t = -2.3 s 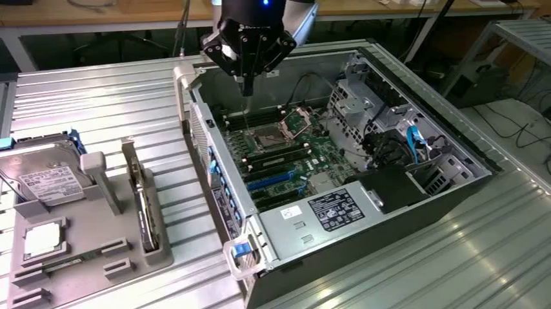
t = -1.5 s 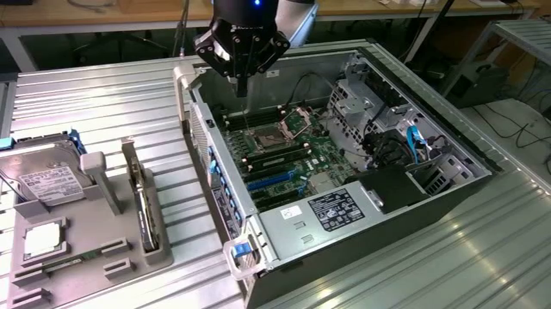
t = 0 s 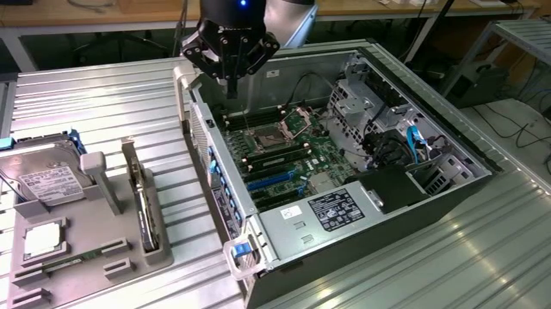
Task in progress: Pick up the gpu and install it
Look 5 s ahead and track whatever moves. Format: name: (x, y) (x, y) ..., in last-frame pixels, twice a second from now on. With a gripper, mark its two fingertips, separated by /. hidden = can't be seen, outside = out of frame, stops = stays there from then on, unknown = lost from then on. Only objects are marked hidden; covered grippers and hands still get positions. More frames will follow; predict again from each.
gripper: (231, 95)/(230, 95) (227, 96)/(226, 96) (223, 96)/(223, 96) (221, 97)/(220, 97) (218, 98)/(217, 98) (214, 100)/(214, 100) (213, 101)/(213, 101) (213, 101)/(213, 101) (211, 102)/(210, 102) stops

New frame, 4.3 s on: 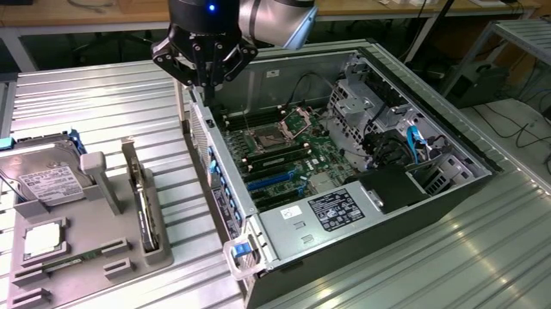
gripper: (210, 102)/(209, 102) (209, 103)/(208, 103) (211, 109)/(210, 109) (211, 113)/(210, 113) (204, 116)/(203, 116) (196, 118)/(195, 118) (192, 121)/(191, 121) (188, 125)/(187, 125) (182, 126)/(182, 126) (177, 127)/(177, 127) (173, 128)/(173, 128)

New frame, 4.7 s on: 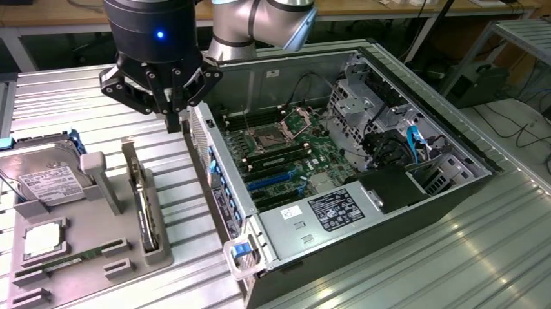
gripper: (175, 128)/(175, 128) (171, 129)/(171, 129) (163, 131)/(162, 131) (155, 132)/(155, 132) (148, 134)/(147, 134) (138, 136)/(138, 137) (129, 139)/(129, 139) (120, 141)/(120, 141) (114, 144)/(113, 144) stops

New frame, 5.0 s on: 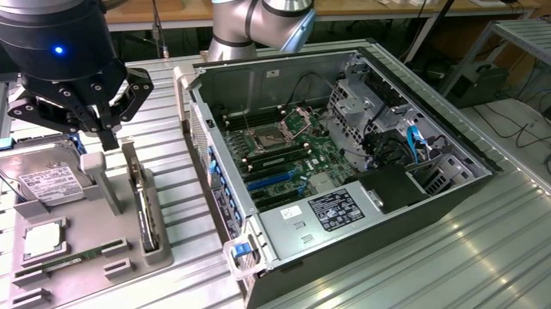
gripper: (112, 145)/(111, 145) (112, 145)/(111, 145) (118, 143)/(105, 147) (128, 140)/(93, 149) (133, 138)/(88, 150) (133, 141)/(89, 153) (133, 144)/(89, 156) (134, 147)/(90, 159) (135, 150)/(92, 162) (137, 155)/(94, 167) (138, 156)/(95, 168)

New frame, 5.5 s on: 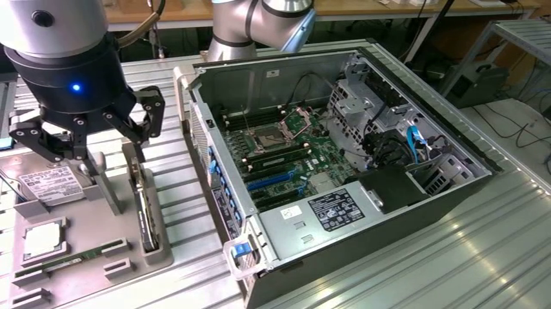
gripper: (139, 158)/(97, 170) (140, 160)/(98, 172) (140, 160)/(99, 173) (141, 162)/(99, 174) (142, 163)/(101, 175) (144, 164)/(103, 175) (145, 165)/(104, 177) (147, 165)/(107, 177) (148, 166)/(108, 177) (149, 168)/(110, 180) (150, 170)/(111, 182)

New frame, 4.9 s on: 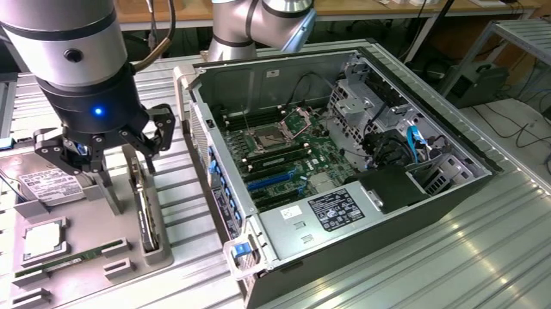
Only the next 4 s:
gripper: (150, 170)/(111, 181) (151, 173)/(112, 185) (152, 177)/(114, 188) (154, 180)/(116, 192) (155, 185)/(118, 197) (157, 189)/(120, 201) (158, 193)/(122, 204) (159, 196)/(124, 207) (161, 199)/(126, 211)

